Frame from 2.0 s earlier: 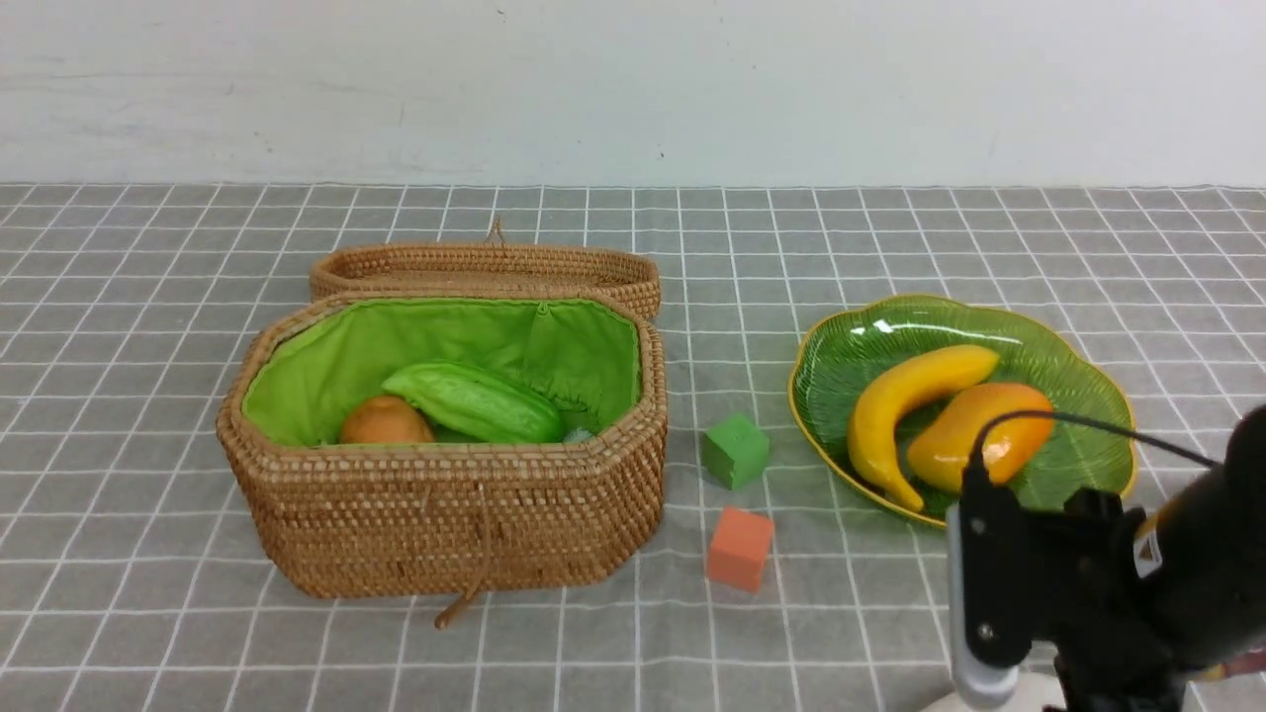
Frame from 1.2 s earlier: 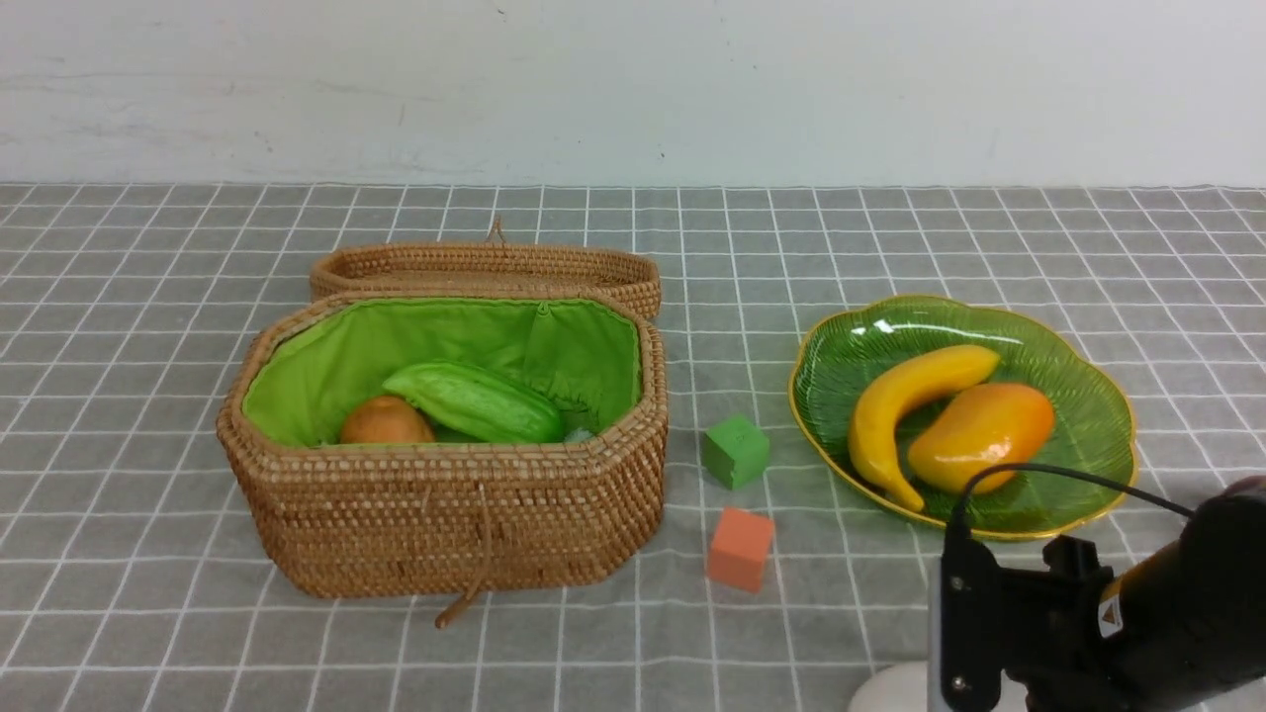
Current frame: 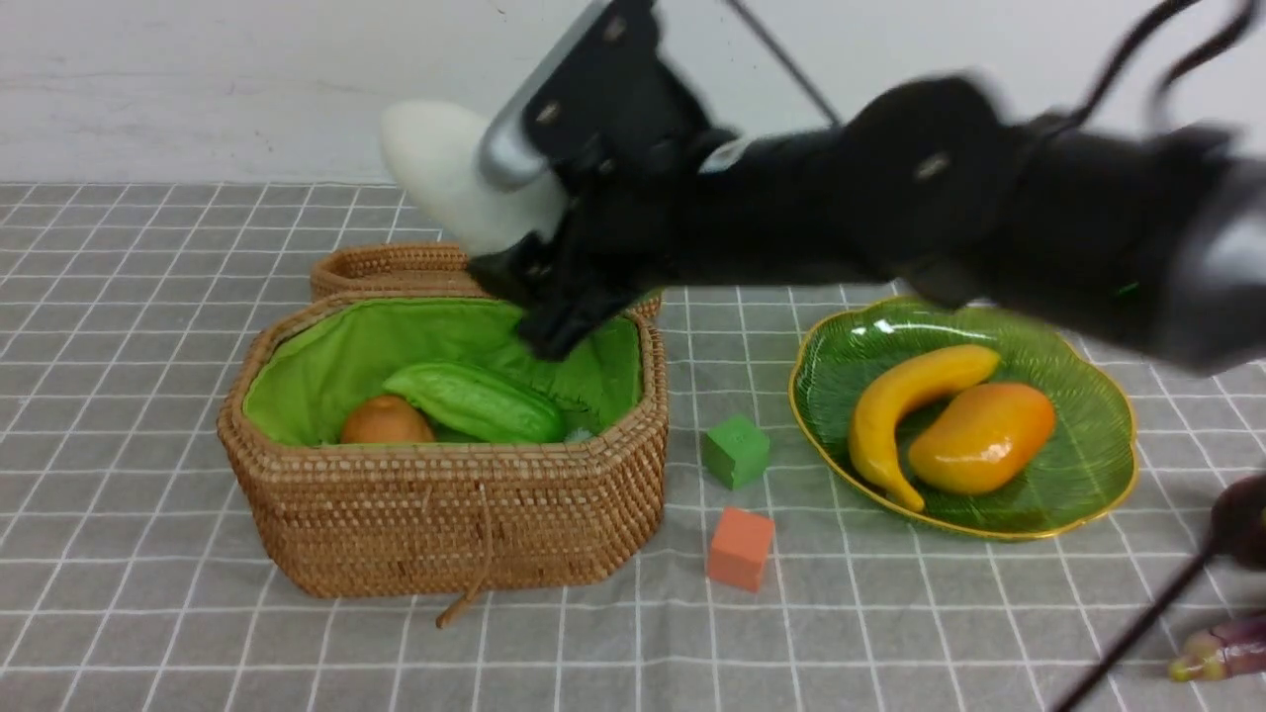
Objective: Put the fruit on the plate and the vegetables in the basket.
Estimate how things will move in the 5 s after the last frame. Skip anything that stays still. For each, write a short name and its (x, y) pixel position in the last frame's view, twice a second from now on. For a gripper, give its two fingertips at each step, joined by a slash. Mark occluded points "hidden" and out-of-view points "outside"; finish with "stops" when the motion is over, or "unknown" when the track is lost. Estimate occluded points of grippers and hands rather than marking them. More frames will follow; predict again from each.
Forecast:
white radish with green leaves: (481, 194) (466, 334) (455, 447) stops
purple eggplant: (1254, 647) (1254, 647) (1254, 647) (1254, 647) (1254, 647) (1254, 647) (1256, 644) (1201, 571) (760, 290) (534, 271) (469, 396)
robot's right gripper: (480, 273)/(537, 195) (414, 391)/(464, 312) (385, 432)/(448, 338) (565, 406)/(603, 320) (955, 455)/(1052, 458) (1225, 584)/outside (1246, 604)/outside (1161, 571)/(1217, 611) (691, 319)/(738, 325) (413, 291)/(454, 257) (416, 350)/(487, 275)

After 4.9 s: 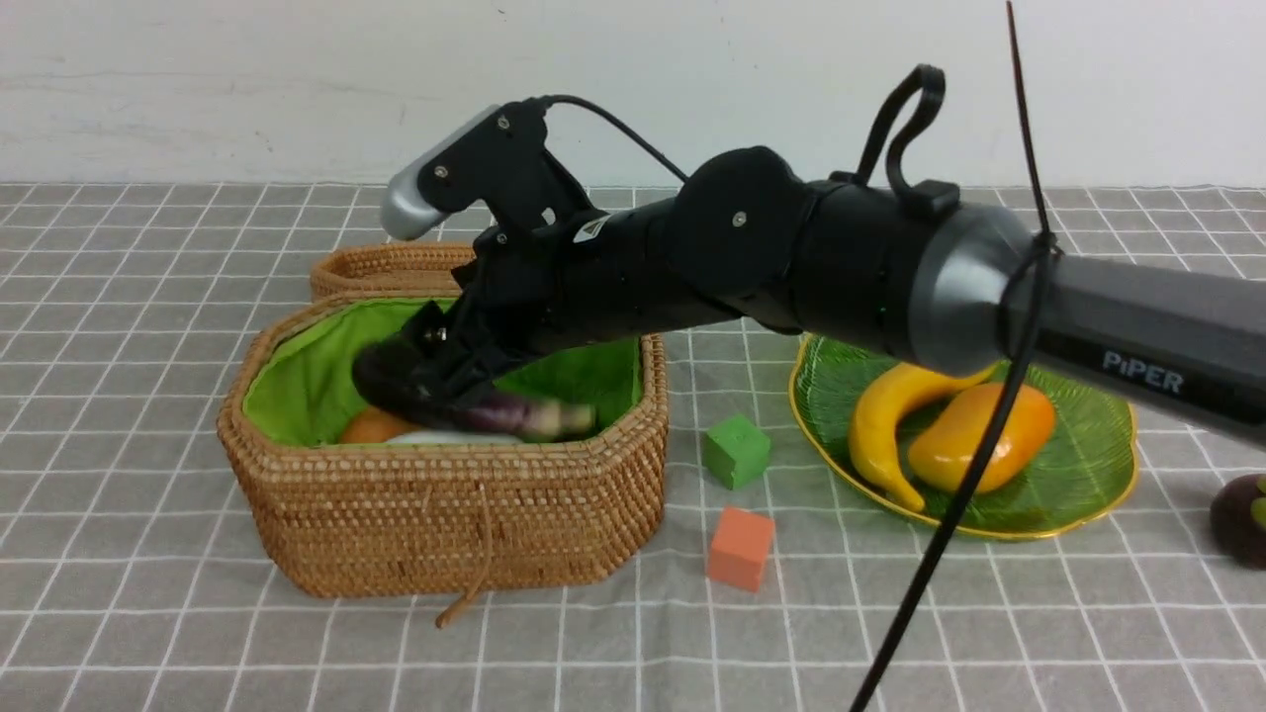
dark purple mangosteen: (1252, 522) (1252, 522) (1252, 522) (1252, 522) (1254, 513) (1224, 483) (1066, 396) (1051, 458) stops
robot's right gripper: (395, 352)/(466, 284) (818, 278)/(883, 241) (1245, 487)/outside (1239, 483)/outside (1235, 519)/outside (1187, 484)/outside (1034, 407)/(1105, 423) (1037, 429)/(1133, 451) (1195, 306)/outside outside outside

